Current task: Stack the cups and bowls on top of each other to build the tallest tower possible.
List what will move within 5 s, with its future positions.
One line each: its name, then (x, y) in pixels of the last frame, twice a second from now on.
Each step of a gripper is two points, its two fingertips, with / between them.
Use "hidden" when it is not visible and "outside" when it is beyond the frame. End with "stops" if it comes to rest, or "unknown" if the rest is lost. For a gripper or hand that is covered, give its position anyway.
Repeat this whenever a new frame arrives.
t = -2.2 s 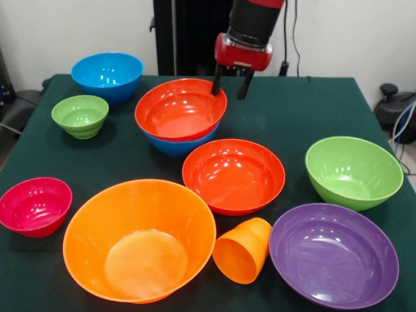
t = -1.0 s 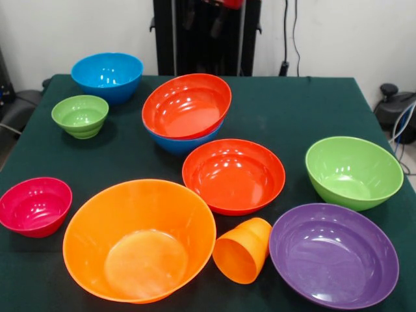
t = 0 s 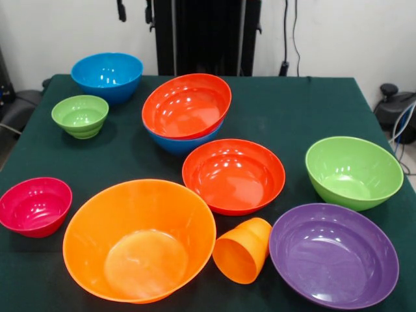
blue bowl: (107, 78) (107, 78) (107, 78) (107, 78) (107, 78) (107, 78) (107, 78) (107, 79) (105, 81) (114, 89) (109, 96)
small green bowl: (81, 116) (81, 116) (81, 116) (81, 116) (81, 116) (81, 116) (81, 116) (80, 118) (77, 122) (72, 131) (66, 135)
red and black gripper: (123, 20)/(149, 23) (141, 42)/(164, 40) (150, 51)/(171, 45) (135, 54)/(154, 48) (135, 60)/(154, 56) (142, 69)/(161, 65) (140, 74)/(160, 70) (125, 66)/(147, 64) (102, 57)/(124, 57) (92, 61)/(116, 61) (85, 64)/(110, 64)

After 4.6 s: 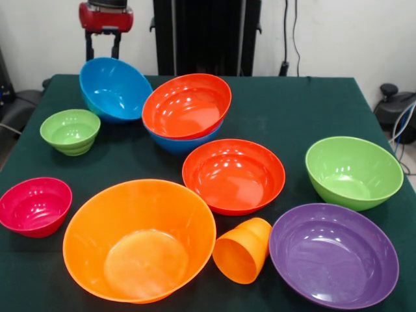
blue bowl: (116, 90) (107, 97) (103, 99) stops
small green bowl: (71, 132) (64, 135) stops
red and black gripper: (90, 62)/(114, 62) (83, 65)/(109, 65) (84, 62)/(109, 62) (91, 63)/(116, 63) (109, 67)/(135, 64) (131, 69)/(156, 64) (157, 71)/(183, 65) (162, 71)/(185, 64) (149, 66)/(170, 60) (147, 75)/(168, 69) (144, 85)/(165, 79)

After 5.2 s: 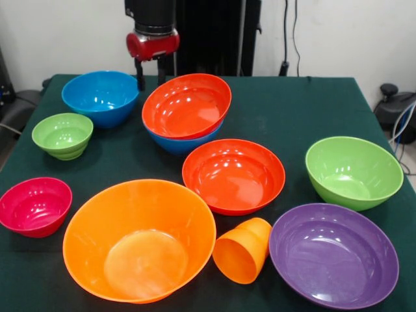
blue bowl: (101, 99) (98, 94) (96, 91) (94, 90) (94, 90) (98, 89) (109, 82) (106, 68) (102, 69) (91, 67) (93, 52)
red and black gripper: (141, 90)/(162, 84) (133, 95)/(155, 90) (125, 95)/(149, 91) (109, 87)/(135, 85) (109, 86)/(135, 84) (119, 85)/(143, 82) (126, 81)/(147, 78) (135, 77)/(143, 75) (132, 71)/(139, 70) (118, 51)/(126, 53) (119, 34)/(127, 34)

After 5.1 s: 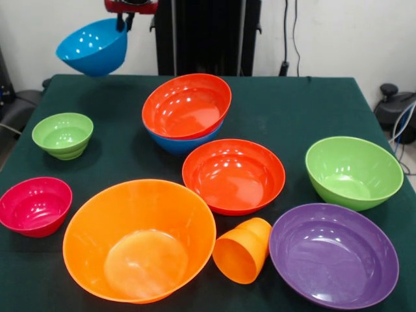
blue bowl: (94, 48) (104, 49) (134, 51) (133, 41) (136, 45) (147, 50) (154, 53) (164, 69) (183, 84) (192, 91) (188, 92)
red and black gripper: (120, 31)/(128, 30) (130, 31)/(138, 30) (159, 31)/(166, 29) (159, 21)/(167, 18) (164, 25)/(171, 23) (175, 29)/(182, 26) (183, 32)/(189, 29) (191, 47)/(198, 44) (209, 63)/(216, 60) (216, 70)/(223, 67) (208, 69)/(220, 66)

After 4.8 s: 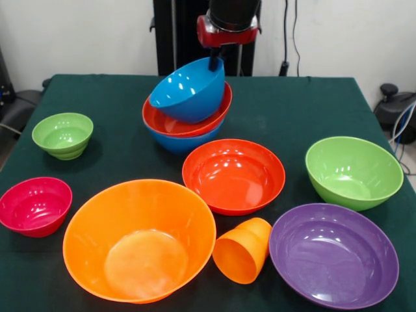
red and black gripper: (213, 70)/(220, 67) (200, 68)/(220, 64) (195, 67)/(218, 64) (188, 58)/(213, 57) (170, 41)/(196, 41) (171, 34)/(188, 34) (179, 39)/(186, 39) (168, 53)/(175, 53) (149, 65)/(156, 65) (155, 68)/(162, 67) (164, 73)/(171, 72)

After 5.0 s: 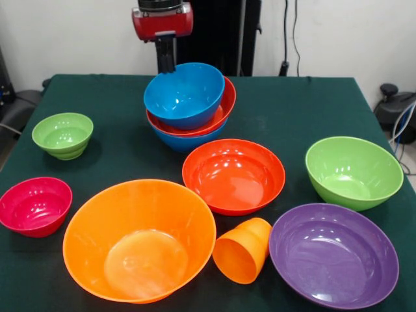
shallow red bowl: (190, 105) (190, 105) (191, 104) (197, 96) (204, 91) (207, 83) (208, 82) (208, 87) (212, 89) (209, 93) (210, 94)
blue bowl: (188, 123) (188, 123) (188, 122) (193, 115) (199, 109) (212, 97) (219, 91) (222, 91) (225, 90) (215, 89) (210, 88)
blue bowl: (185, 96) (185, 96) (186, 95) (195, 87) (202, 83) (203, 78) (201, 78) (195, 83) (196, 87) (200, 98) (214, 101)
red and black gripper: (164, 73)/(171, 72) (179, 82)/(187, 81) (192, 86)/(199, 85) (197, 86)/(204, 85) (194, 82)/(201, 80) (191, 83)/(198, 81) (187, 85)/(194, 84) (190, 85)/(198, 84) (213, 68)/(220, 68) (239, 52)/(246, 52) (254, 49)/(261, 49)

